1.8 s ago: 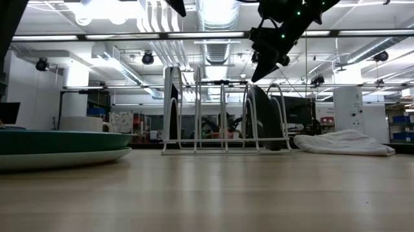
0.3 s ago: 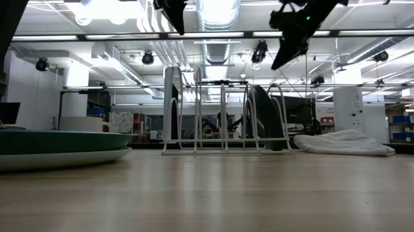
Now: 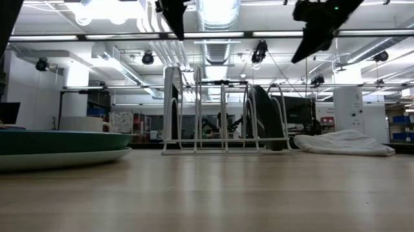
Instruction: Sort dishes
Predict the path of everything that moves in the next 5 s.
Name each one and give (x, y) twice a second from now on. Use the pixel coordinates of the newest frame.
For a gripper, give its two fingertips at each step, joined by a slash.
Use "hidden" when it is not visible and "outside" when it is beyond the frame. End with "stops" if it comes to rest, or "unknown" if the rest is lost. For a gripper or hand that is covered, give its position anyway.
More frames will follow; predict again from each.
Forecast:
blue patterned plate: (34, 135) (34, 135) (34, 135) (34, 135) (34, 135) (34, 135) (34, 132) (34, 128) (35, 130) (36, 129) (39, 127)
robot's left gripper: (182, 38)/(182, 38) (161, 34)/(161, 34) (103, 5)/(103, 5) (41, 65)/(41, 65) outside outside outside outside outside outside outside
robot's right gripper: (294, 64)/(294, 64) (311, 76)/(311, 76) (304, 65)/(304, 65) (282, 52)/(282, 52) (258, 50)/(258, 51) (219, 23)/(218, 31) (150, 45)/(156, 58) (122, 83)/(135, 95) (116, 97)/(134, 111) (105, 105)/(125, 122) (103, 104)/(123, 123)

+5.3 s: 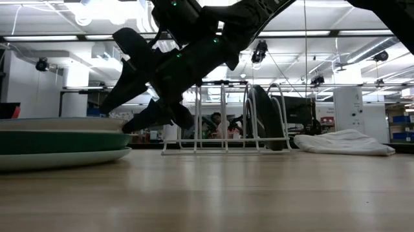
blue patterned plate: (40, 126) (44, 123) (50, 121) (54, 111) (58, 98) (70, 78) (108, 46) (193, 3) (232, 23) (246, 37) (251, 52)
dark green plate: (31, 142) (31, 142) (38, 143) (41, 143) stops
large cream plate: (30, 159) (30, 159) (37, 160) (40, 161) stops
robot's left gripper: outside outside (13, 128)/(13, 128) (6, 82)/(6, 82) (10, 48)/(10, 48) outside outside outside outside outside outside
robot's right gripper: (100, 109)/(120, 129) (102, 116)/(117, 129) (114, 118)/(117, 120) (115, 103)/(115, 103) (117, 75)/(117, 75) (120, 52)/(120, 52) (149, 10)/(149, 10) outside outside (251, 9)/(251, 9) (251, 27)/(251, 27)

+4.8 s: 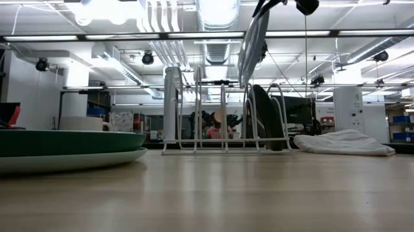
blue patterned plate: (254, 45) (246, 61) (241, 78) (238, 92) (239, 100) (240, 108) (241, 114) stops
robot's right gripper: (254, 20)/(254, 20) (246, 40)/(246, 40) (237, 55)/(237, 55) (233, 77)/(233, 77) (233, 90)/(233, 90) (234, 95)/(234, 95) (234, 95)/(232, 95) (234, 93)/(227, 91) (238, 76)/(228, 73) (247, 27)/(242, 21) outside/(241, 1)

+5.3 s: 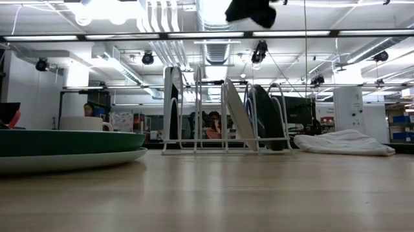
glossy white plate: hidden hidden hidden hidden hidden (54, 138) (54, 136) (54, 136) (58, 136) (66, 135) (67, 127)
dark green plate: (42, 143) (42, 143) (42, 143) (42, 143) (46, 143) (49, 142) (51, 142) (51, 142) (54, 143) (60, 144) (60, 145)
large cream plate: (41, 161) (41, 161) (41, 161) (41, 161) (43, 161) (46, 161) (46, 161) (47, 161) (48, 163) (52, 167) (52, 168)
robot's left gripper: outside (57, 64)/(57, 64) (23, 107)/(23, 107) outside outside (2, 152)/(2, 152) (21, 151)/(21, 151) (38, 151)/(38, 151) (47, 146)/(47, 146) (53, 97)/(53, 97) (46, 48)/(46, 48)
robot's right gripper: (226, 21)/(226, 25) (193, 53)/(194, 57) (160, 69)/(164, 74) (159, 68)/(167, 78) (131, 101)/(144, 112) (127, 120)/(145, 131) (119, 123)/(139, 137) (116, 126)/(134, 140) (130, 136)/(134, 139) (134, 133)/(134, 133) (133, 118)/(133, 118)

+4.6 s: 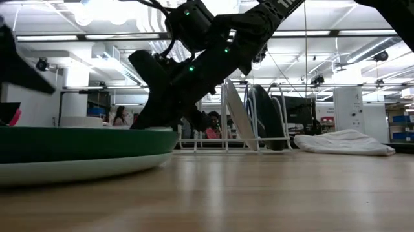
glossy white plate: (67, 135) (67, 125) (72, 104) (67, 90) (64, 79) (63, 79) (68, 71) (76, 64) (104, 54) (164, 20) (199, 7)
robot's left gripper: (54, 84)/(54, 84) (36, 45)/(37, 44) (34, 34)/(42, 25) (39, 42)/(46, 31) (44, 48)/(47, 39) (46, 41)/(46, 39) (60, 27)/(60, 25) (68, 17)/(68, 15) outside outside outside
robot's right gripper: (135, 129)/(135, 129) (131, 110)/(131, 110) (133, 64)/(133, 64) (120, 35)/(120, 35) (114, 15)/(114, 15) (116, 25)/(116, 25) (126, 42)/(133, 49) (127, 45)/(129, 47) (148, 19)/(149, 21) outside outside

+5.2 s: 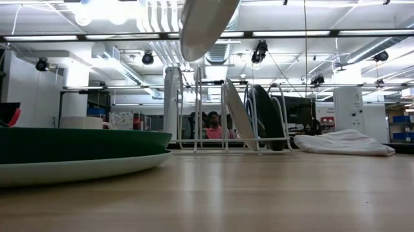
glossy white plate: (211, 9) (232, 17) (232, 30) (224, 59) (219, 85) (216, 102) (213, 108) (212, 109) (211, 111) stops
robot's right gripper: outside outside (233, 3)/(231, 0) (222, 34)/(219, 32) (214, 63)/(211, 62) (209, 80)/(207, 79) (209, 87)/(205, 85) (209, 86)/(203, 83) (208, 82)/(201, 78) (209, 72)/(201, 67) (219, 43)/(215, 39)

